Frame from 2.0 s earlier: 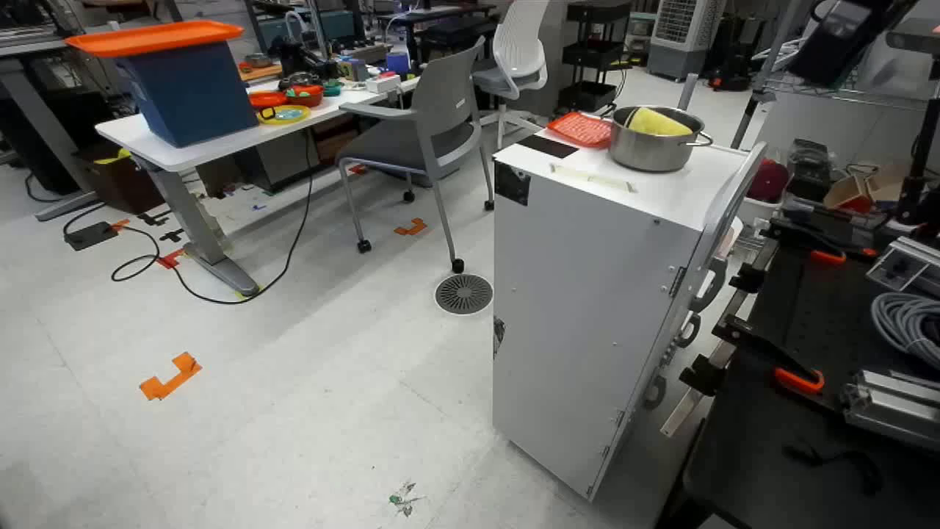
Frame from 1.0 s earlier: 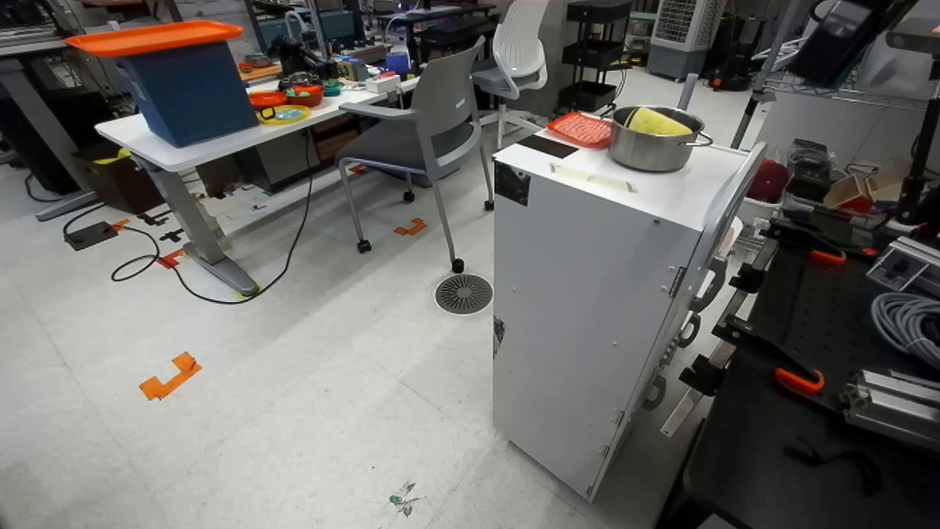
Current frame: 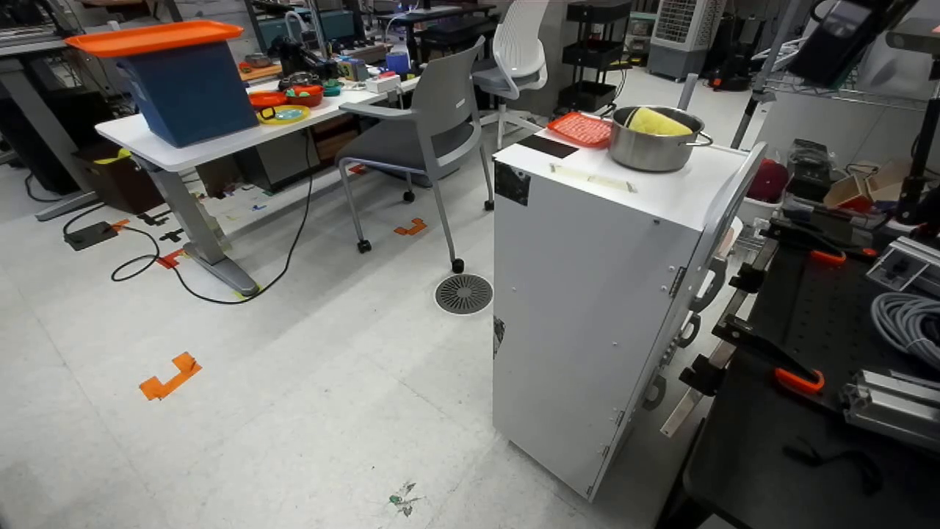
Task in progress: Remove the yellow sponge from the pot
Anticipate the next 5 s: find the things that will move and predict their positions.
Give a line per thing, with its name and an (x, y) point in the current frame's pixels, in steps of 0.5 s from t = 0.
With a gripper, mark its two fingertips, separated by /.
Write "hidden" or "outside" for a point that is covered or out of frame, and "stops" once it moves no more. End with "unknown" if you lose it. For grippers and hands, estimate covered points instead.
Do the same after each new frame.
gripper: (815, 80)/(802, 78) (815, 80)/(802, 78) (815, 80)/(802, 78) (815, 79)/(805, 74) (816, 80)/(809, 71) (813, 74)/(797, 70) (813, 34)/(784, 24) outside (911, 8)/outside (930, 90)/(881, 90) (921, 35)/(874, 34)

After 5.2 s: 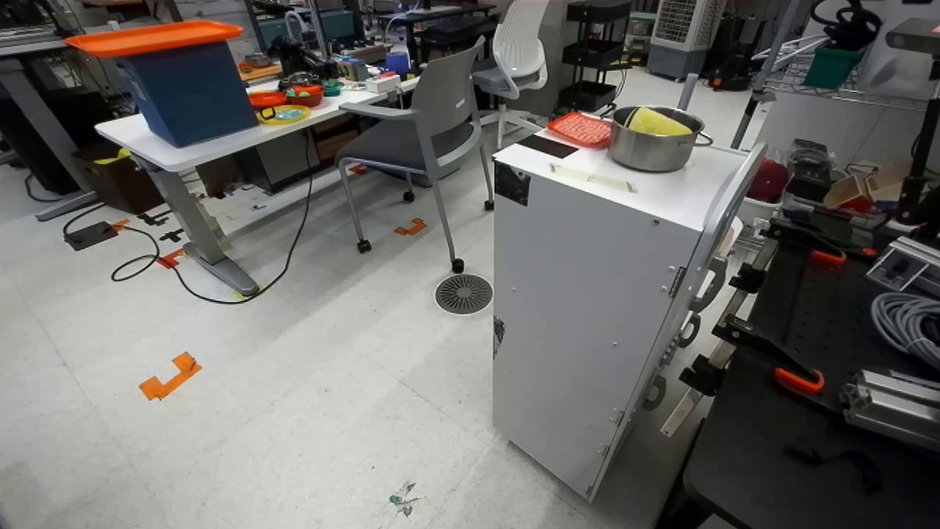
gripper: (916, 5)/(873, 3) outside outside outside outside/(755, 8) (746, 21)/(709, 36) (734, 25)/(702, 40) stops

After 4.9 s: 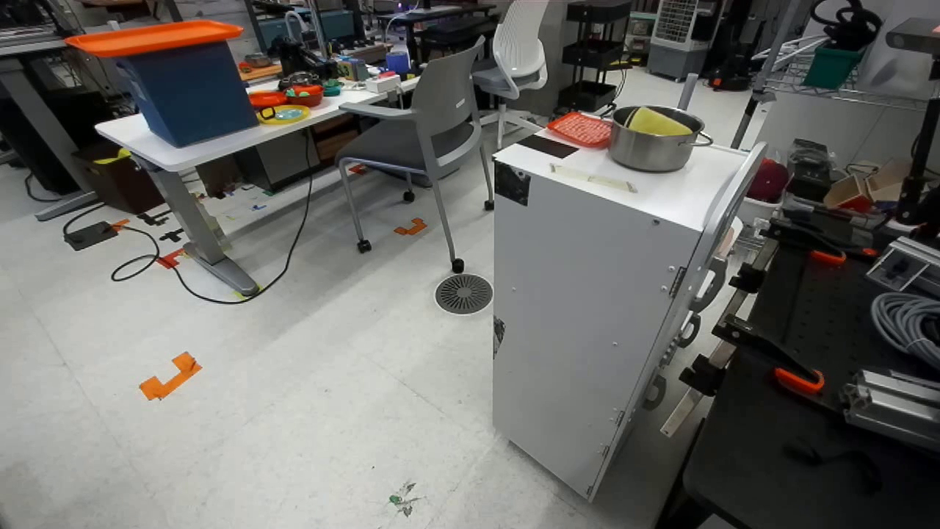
gripper: (734, 25)/(702, 40) (734, 25)/(702, 40) (734, 25)/(702, 40) (734, 25)/(702, 40) (734, 26)/(702, 41) (731, 16)/(691, 23) (719, 13)/(673, 18) (701, 51)/(655, 59) (693, 57)/(648, 65) stops

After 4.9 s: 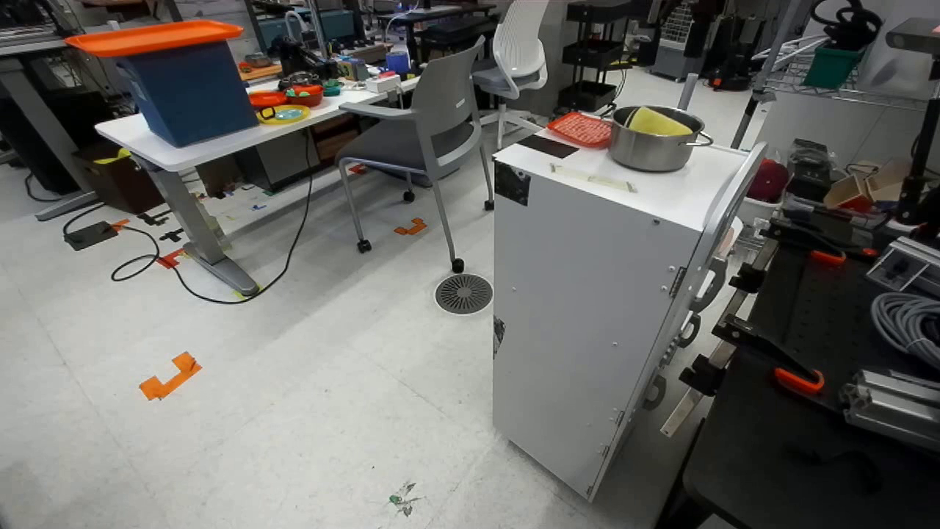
gripper: (690, 58)/(647, 66) (690, 70)/(647, 80) (684, 88)/(643, 101) (682, 93)/(641, 106) (684, 95)/(643, 108) (688, 106)/(647, 120) (684, 116)/(643, 131) (673, 123)/(646, 132) (662, 130)/(656, 132) (660, 128)/(655, 130) (657, 121)/(652, 123)

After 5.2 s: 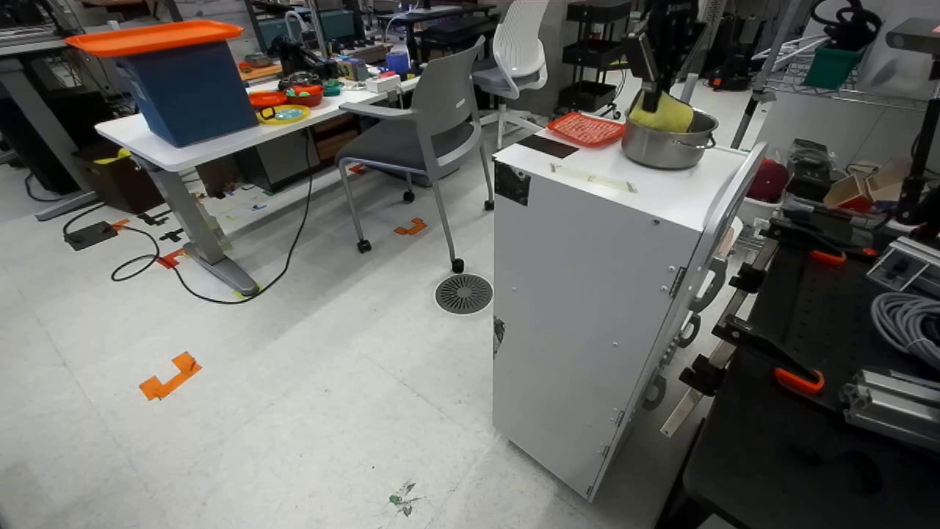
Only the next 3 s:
yellow sponge: (660, 113) (681, 84) (706, 58) (732, 57) (731, 59) hidden hidden
gripper: (657, 109)/(652, 111) (672, 61)/(666, 63) (706, 48)/(699, 49) (739, 51)/(732, 51) (744, 47)/(714, 48) (756, 47)/(696, 49) (748, 72)/(688, 77)

